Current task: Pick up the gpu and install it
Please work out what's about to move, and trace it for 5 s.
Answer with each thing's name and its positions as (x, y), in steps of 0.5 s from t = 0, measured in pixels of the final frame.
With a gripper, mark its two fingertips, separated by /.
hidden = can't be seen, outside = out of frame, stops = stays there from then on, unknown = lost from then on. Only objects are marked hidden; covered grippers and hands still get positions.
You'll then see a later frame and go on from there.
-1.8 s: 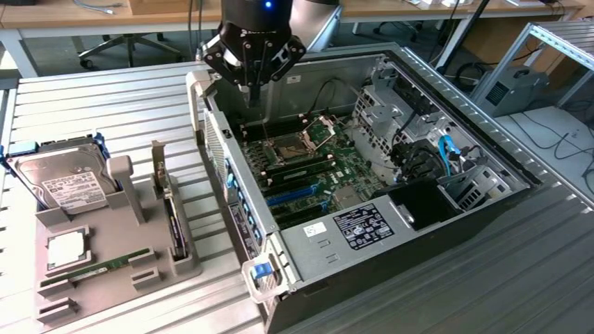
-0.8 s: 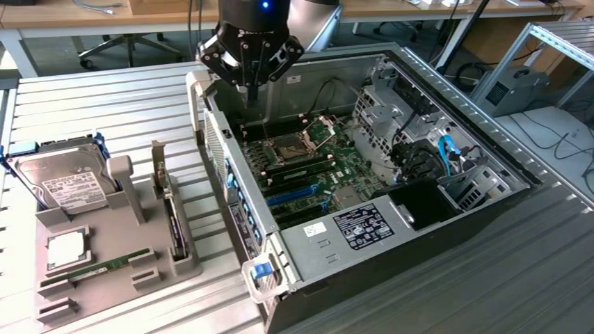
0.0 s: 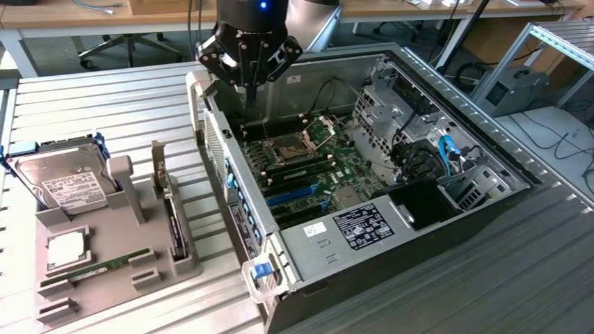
gripper: (250, 104)/(250, 104) (249, 104)/(248, 104) (248, 104)/(247, 105) (247, 105)/(246, 105) (245, 105)/(245, 105) (244, 105)/(244, 105) (243, 106)/(243, 106) (242, 106)/(242, 106) stops

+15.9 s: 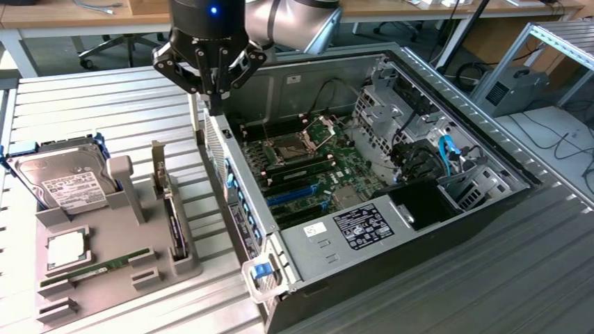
gripper: (217, 112)/(216, 112) (216, 112)/(215, 112) (215, 112)/(214, 112) (214, 112)/(213, 113) (212, 113)/(212, 113) (211, 113)/(211, 113) (210, 113)/(210, 113) (209, 114)/(208, 114) (207, 114)/(206, 114) stops

